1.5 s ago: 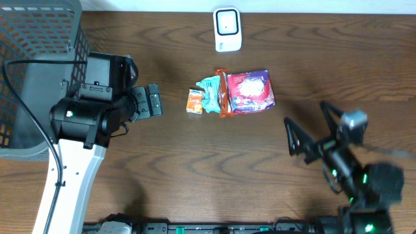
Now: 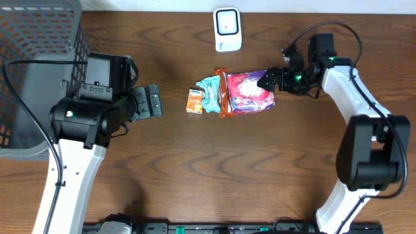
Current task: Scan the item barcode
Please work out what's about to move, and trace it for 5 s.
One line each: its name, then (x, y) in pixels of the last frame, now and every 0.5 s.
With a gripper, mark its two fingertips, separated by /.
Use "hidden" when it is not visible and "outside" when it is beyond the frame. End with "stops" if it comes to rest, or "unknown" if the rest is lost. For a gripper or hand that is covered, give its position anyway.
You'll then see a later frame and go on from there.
pink and purple packet: (251, 92) (269, 88) (287, 83) (300, 82) (297, 96) (276, 88) (264, 98) stops
right gripper: (258, 83)/(263, 86) (272, 82)/(278, 85) (286, 81)/(293, 83) (296, 84)/(303, 85) (285, 99)/(292, 98) (239, 98)/(265, 92) (240, 74)/(272, 72) (246, 75)/(276, 74) (251, 76)/(281, 77) (251, 75)/(279, 76) (251, 74)/(275, 74)

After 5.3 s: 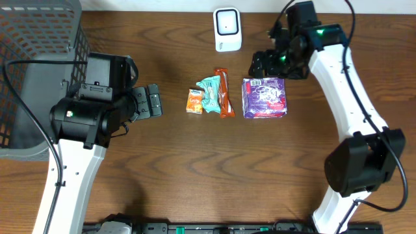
pink and purple packet: (264, 98) (264, 98) (264, 98) (264, 98) (264, 98) (264, 98) (264, 98) (257, 79) (260, 87) (282, 94) (286, 96)
right gripper: (251, 73)/(273, 73) (233, 87)/(256, 84) (225, 100)/(247, 94) (228, 106)/(248, 99) (230, 107)/(249, 100) (236, 110)/(250, 104) (242, 113)/(252, 108) (251, 79)/(258, 81) (263, 89)/(268, 93) (291, 92)/(307, 106) (293, 95)/(316, 108)

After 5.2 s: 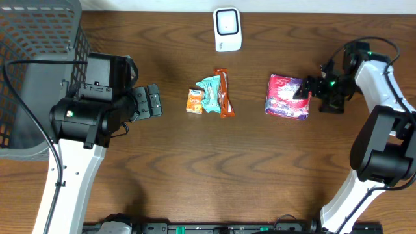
pink and purple packet: (288, 97) (272, 71) (255, 44) (243, 22) (243, 18) (303, 30) (371, 58) (378, 70) (381, 75) stops
right gripper: (294, 96)/(320, 109) (276, 72)/(295, 83) (258, 48)/(269, 57) (244, 28)/(249, 35) (243, 22)/(248, 30) (304, 37)/(310, 45) (375, 60)/(378, 72) (391, 45)/(396, 75) (375, 28)/(388, 66) (279, 60)/(302, 76) (228, 79)/(248, 84)

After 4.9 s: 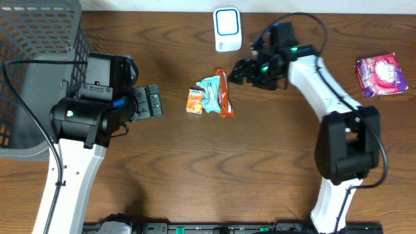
red-orange snack bar: (224, 93) (224, 93) (227, 94) (242, 101) (250, 104) (251, 105) (251, 105) (251, 105) (252, 107) (253, 109) (254, 111)
right gripper: (229, 78)/(251, 83) (222, 83)/(238, 86) (222, 94)/(235, 94) (237, 101)/(247, 101) (243, 102)/(258, 101) (243, 99)/(261, 98) (242, 98)/(261, 97) (241, 100)/(260, 99) (242, 105)/(260, 104) (246, 111)/(259, 110) (247, 114)/(260, 113)

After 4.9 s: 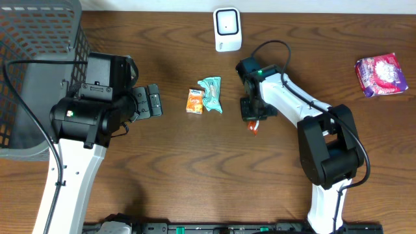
right gripper: (249, 116)/(258, 115) (242, 105)/(269, 103) (237, 107)/(268, 105) (237, 113)/(261, 112) (237, 113)/(259, 111) (235, 105)/(258, 102) (234, 99)/(257, 96) (235, 109)/(261, 107) (232, 118)/(258, 114) (230, 124)/(256, 120) (234, 123)/(255, 119)

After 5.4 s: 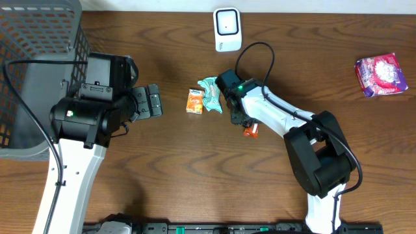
right gripper: (237, 122)/(255, 119) (238, 122)/(256, 119) (244, 120)/(259, 119) (253, 117)/(264, 119) (261, 114)/(269, 119) (261, 109)/(272, 114) (258, 102)/(277, 105) (251, 104)/(273, 104) (247, 109)/(269, 108) (244, 115)/(266, 114) (243, 118)/(264, 118)

